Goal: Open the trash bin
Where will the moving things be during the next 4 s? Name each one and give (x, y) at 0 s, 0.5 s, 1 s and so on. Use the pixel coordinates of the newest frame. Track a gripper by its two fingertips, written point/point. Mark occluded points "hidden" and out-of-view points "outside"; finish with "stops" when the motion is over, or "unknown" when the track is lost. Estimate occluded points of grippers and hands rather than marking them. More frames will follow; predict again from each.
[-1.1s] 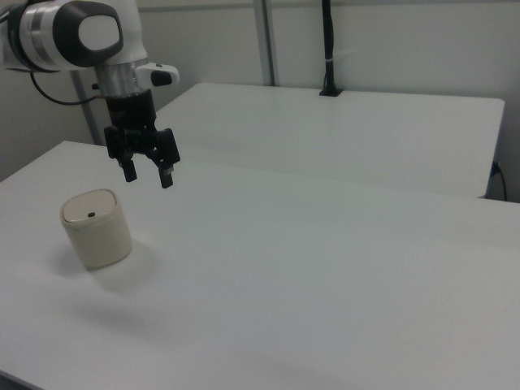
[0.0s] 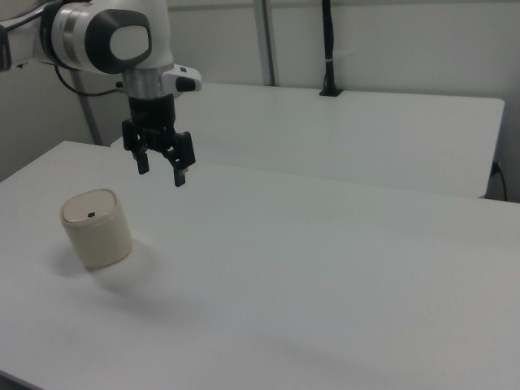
small cream trash bin: (97, 228) (97, 228) (97, 228) (97, 228) (97, 228) (96, 228) (94, 226) (92, 220) (91, 215)
gripper: (180, 185)/(147, 174) (174, 187)/(156, 182) (146, 171)/(143, 171) (105, 177)/(101, 177) (90, 193)/(87, 193) (98, 209)/(94, 209) (96, 201)/(92, 202) (107, 178)/(98, 179) (163, 166)/(121, 166)

